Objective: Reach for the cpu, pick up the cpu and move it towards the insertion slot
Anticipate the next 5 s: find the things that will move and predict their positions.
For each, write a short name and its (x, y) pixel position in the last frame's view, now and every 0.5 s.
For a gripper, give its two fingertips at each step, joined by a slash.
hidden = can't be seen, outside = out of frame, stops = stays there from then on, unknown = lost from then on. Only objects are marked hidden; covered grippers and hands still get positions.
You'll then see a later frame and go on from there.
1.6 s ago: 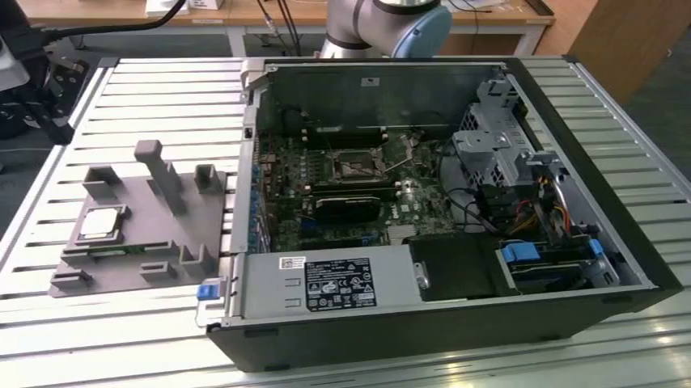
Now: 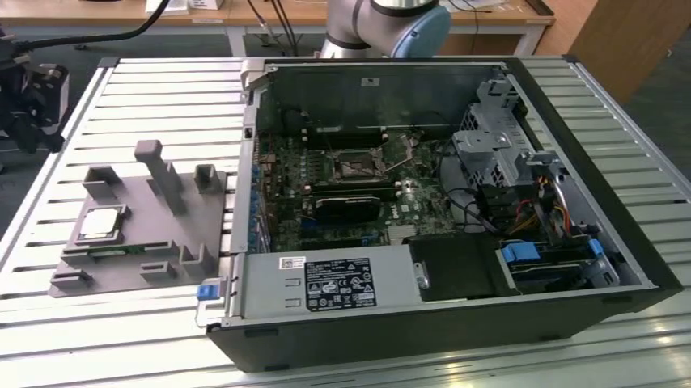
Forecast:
gripper: (55, 147)/(39, 148) (66, 152)/(34, 153) (78, 155)/(27, 158) (85, 159)/(25, 162) (88, 164)/(29, 167) (91, 168)/(32, 171) (93, 176)/(36, 179) (97, 181)/(40, 184) (100, 186)/(44, 189) (103, 190)/(48, 193) (106, 195)/(52, 198)

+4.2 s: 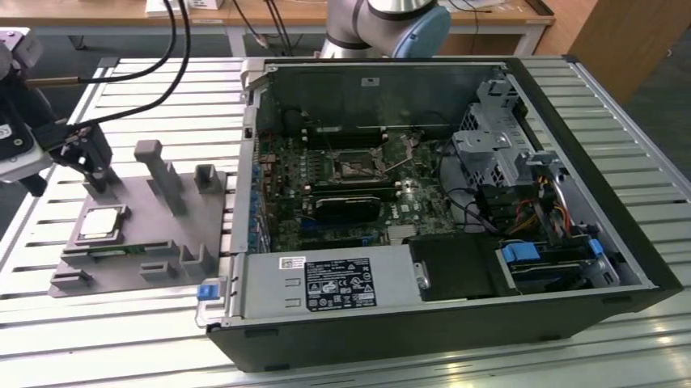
gripper: (101, 187)/(46, 191) (104, 192)/(50, 195) (107, 197)/(54, 200) (110, 201)/(57, 204) (112, 205)/(60, 209) (115, 209)/(63, 213) (118, 212)/(67, 216) (120, 215)/(70, 220) stops

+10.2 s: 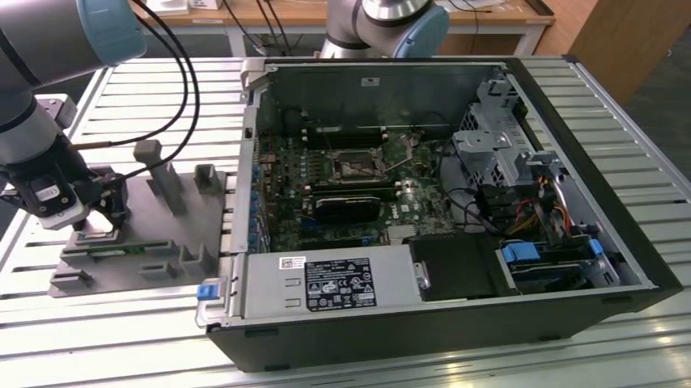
silver CPU chip: (99, 222) (97, 218) (95, 217) (93, 216) (92, 214) (90, 213) (89, 211) (88, 210) stops
gripper: (117, 223)/(86, 225) (116, 221)/(83, 223) (114, 218)/(81, 220) (112, 217)/(79, 219) (111, 216)/(78, 219) (110, 214)/(76, 217) (108, 213)/(75, 215) stops

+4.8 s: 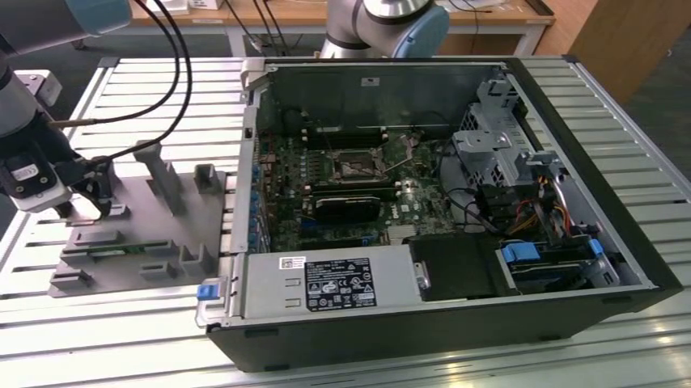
silver CPU chip: (85, 207) (85, 206) (84, 206) (84, 205) (83, 203) (82, 203) (78, 199) (74, 195) (69, 191) (64, 185) (59, 180)
gripper: (106, 210)/(72, 212) (106, 210)/(72, 212) (105, 209)/(71, 211) (105, 208)/(71, 211) (104, 208)/(70, 210) (103, 207)/(69, 209) (101, 204)/(66, 206) (97, 199)/(61, 201) (92, 193)/(56, 195) (87, 188)/(50, 190) (83, 183)/(45, 185)

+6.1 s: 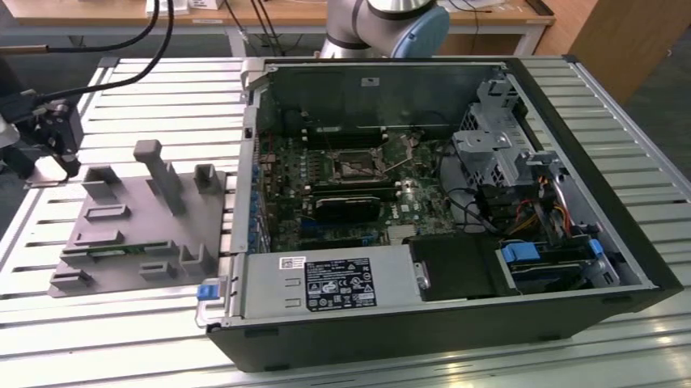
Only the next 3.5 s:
silver CPU chip: (49, 168) (43, 162) (38, 157) (32, 151) (27, 146) (20, 139) (13, 131) (6, 124)
gripper: (73, 171)/(34, 173) (68, 165)/(28, 167) (64, 160)/(23, 162) (60, 155)/(18, 157) (55, 149)/(12, 151) (48, 141)/(4, 142) (42, 134)/outside (37, 127)/outside

